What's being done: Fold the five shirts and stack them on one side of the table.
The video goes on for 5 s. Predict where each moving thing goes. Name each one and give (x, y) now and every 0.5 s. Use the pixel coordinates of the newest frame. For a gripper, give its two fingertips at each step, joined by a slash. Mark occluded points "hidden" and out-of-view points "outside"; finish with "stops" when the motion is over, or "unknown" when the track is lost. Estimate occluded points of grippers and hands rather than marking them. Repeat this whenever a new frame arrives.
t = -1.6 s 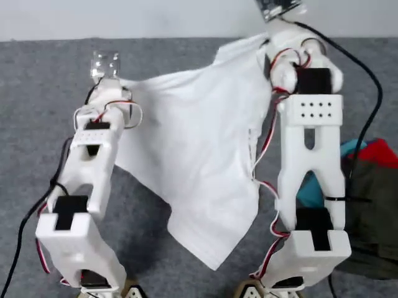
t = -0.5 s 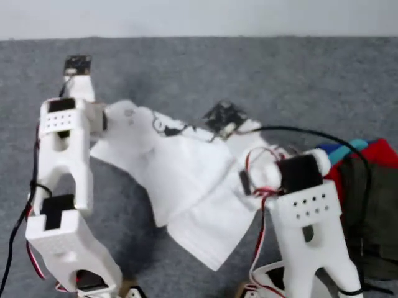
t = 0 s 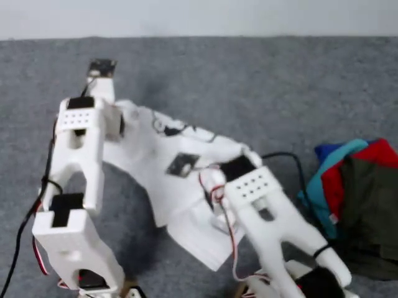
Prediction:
white printed T-shirt: (190, 175) (191, 175) (194, 175) (202, 174) (212, 176) stops
right gripper: (212, 202)/(227, 190) (226, 197)/(234, 190) (244, 190)/(247, 188) (274, 184)/(279, 181) (282, 186)/(295, 177) (233, 184)/(248, 174) (168, 170)/(181, 159) (165, 169)/(172, 162) (175, 168)/(179, 164) (188, 166)/(192, 163) (208, 165)/(213, 163)

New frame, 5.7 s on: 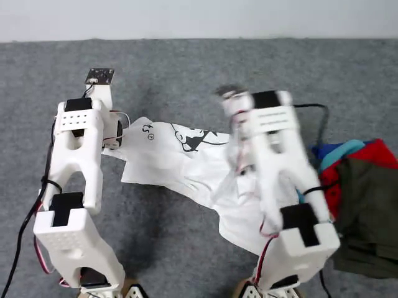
right gripper: (237, 163)/(242, 161) (194, 185)/(198, 182) (208, 185)/(213, 183) (228, 183)/(232, 180) (203, 181)/(207, 178) (227, 175)/(231, 173) (249, 158)/(258, 153) (250, 145)/(263, 140) (247, 144)/(261, 139) (247, 152)/(261, 147) (251, 156)/(262, 151)

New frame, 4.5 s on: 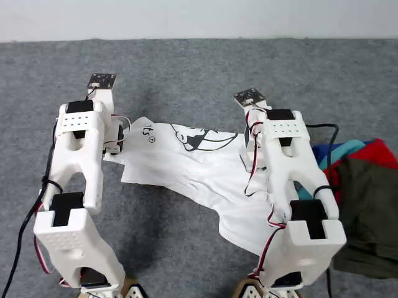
white printed T-shirt: (213, 178) (213, 178) (213, 178) (213, 178) (213, 178) (211, 163) (210, 149) (211, 178) (215, 187) (212, 173) (199, 173)
left gripper: (112, 143)/(108, 143) (112, 143)/(108, 143) (112, 145)/(108, 145) (112, 146)/(109, 146) (113, 147)/(109, 147) (103, 120)/(99, 120) (93, 92)/(89, 92) (42, 124)/(35, 125) (31, 130)/(21, 129) (74, 108)/(66, 106) (101, 109)/(96, 109)
right gripper: (247, 152)/(261, 147) (251, 156)/(262, 151) (254, 157)/(263, 154) (258, 159)/(264, 156) (261, 161)/(266, 159) (275, 127)/(281, 125) (288, 94)/(296, 91) (357, 142)/(360, 141) (395, 132)/(397, 132) (360, 57)/(373, 54) (295, 49)/(315, 43)

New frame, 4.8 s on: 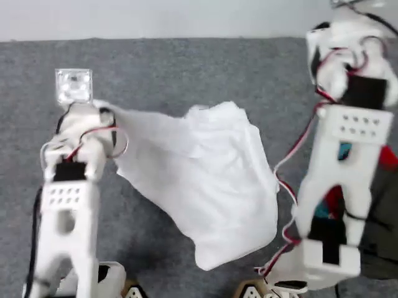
white printed T-shirt: (199, 173) (198, 173) (198, 174) (199, 164) (200, 124) (194, 120) (184, 140) (180, 139) (179, 123) (180, 120) (181, 139)
left gripper: (95, 108)/(90, 107) (110, 110)/(105, 110) (123, 113)/(118, 113) (117, 109)/(112, 109) (85, 90)/(80, 91) (45, 95)/(37, 95) (41, 100)/(32, 100) (64, 89)/(56, 89) (87, 74)/(82, 75) (94, 73)/(90, 73) (99, 102)/(95, 103)
right gripper: (314, 32)/(336, 26) (266, 74)/(284, 69) (226, 110)/(238, 105) (233, 95)/(238, 93) (264, 44)/(273, 41) (305, 40)/(323, 40) (296, 56)/(311, 55) (264, 49)/(272, 46) (243, 32)/(249, 30) (237, 39)/(243, 37) (241, 84)/(246, 81)

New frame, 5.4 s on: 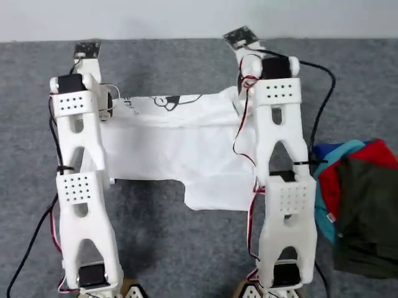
white printed T-shirt: (181, 143) (180, 152) (180, 155) stops
left gripper: (101, 120)/(97, 120) (101, 148)/(97, 148) (97, 159)/(93, 160) (98, 161)/(93, 161) (93, 160)/(84, 160) (91, 152)/(79, 152) (99, 139)/(86, 140) (97, 148)/(84, 149) (92, 154)/(79, 156) stops
right gripper: (241, 101)/(246, 99) (246, 149)/(250, 147) (241, 174)/(246, 172) (230, 181)/(239, 178) (248, 170)/(257, 167) (260, 152)/(269, 151) (259, 127)/(266, 125) (258, 122)/(266, 120) (232, 164)/(242, 159) (226, 197)/(236, 188) (237, 204)/(245, 196)

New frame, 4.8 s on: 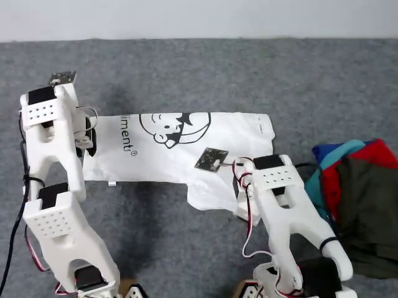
right gripper: (236, 202)/(246, 191) (238, 208)/(242, 203) (237, 199)/(241, 195) (235, 173)/(239, 169) (236, 157)/(240, 153) (234, 163)/(240, 158) (232, 176)/(240, 169) (227, 188)/(237, 180) (218, 194)/(226, 187) (213, 182)/(217, 178) (211, 173)/(216, 169)

